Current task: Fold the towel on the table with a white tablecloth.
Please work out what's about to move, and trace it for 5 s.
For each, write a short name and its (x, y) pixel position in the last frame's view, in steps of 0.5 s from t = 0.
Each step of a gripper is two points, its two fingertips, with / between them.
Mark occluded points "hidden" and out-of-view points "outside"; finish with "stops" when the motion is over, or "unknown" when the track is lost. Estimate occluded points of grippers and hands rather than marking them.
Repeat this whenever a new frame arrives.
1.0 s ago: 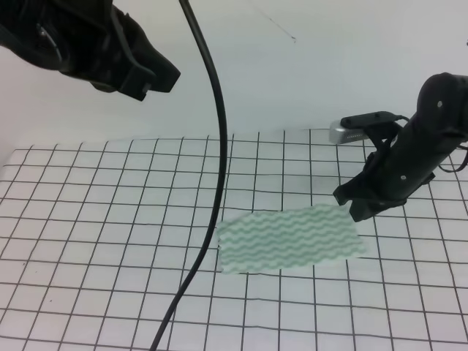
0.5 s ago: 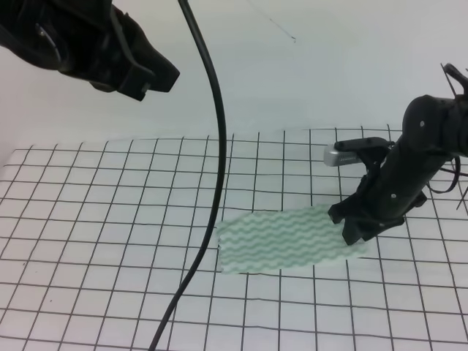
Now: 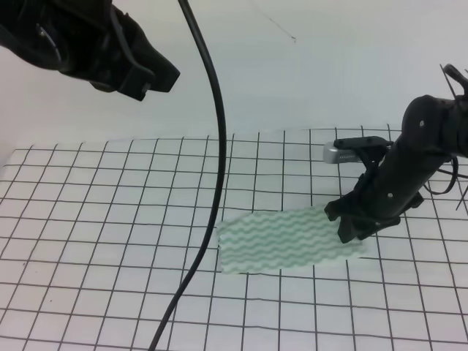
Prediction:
green wavy-striped towel: (289, 239) (289, 239) (282, 240) (268, 242) (255, 244) (247, 245) stops
robot's left gripper: (170, 77)/(170, 77) (170, 78)/(170, 78) (170, 77)/(170, 77) (169, 81)/(169, 81) (165, 85)/(165, 85) (165, 85)/(165, 85) (162, 85)/(162, 85) (182, 102)/(182, 102) (213, 133)/(213, 133) (240, 194)/(240, 194) (244, 245)/(244, 245)
robot's right gripper: (340, 241)/(366, 237) (345, 244)/(357, 241) (329, 230)/(329, 230) (278, 237)/(278, 237) (237, 256)/(237, 256) (212, 260)/(217, 257) (201, 237)/(224, 222) (251, 206)/(253, 206) (258, 225)/(258, 225) (272, 234)/(272, 234) (273, 256)/(273, 256)

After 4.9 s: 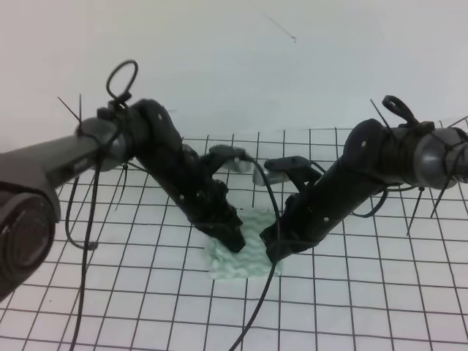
robot's left gripper: (245, 239)/(245, 239) (237, 230)/(237, 230) (203, 125)/(203, 125) (31, 42)/(31, 42) outside (19, 305)/(19, 305) (17, 313)/(18, 313) outside outside outside outside
robot's right gripper: (273, 254)/(273, 254) (274, 250)/(274, 250) (319, 138)/(319, 138) outside outside outside outside outside outside outside outside

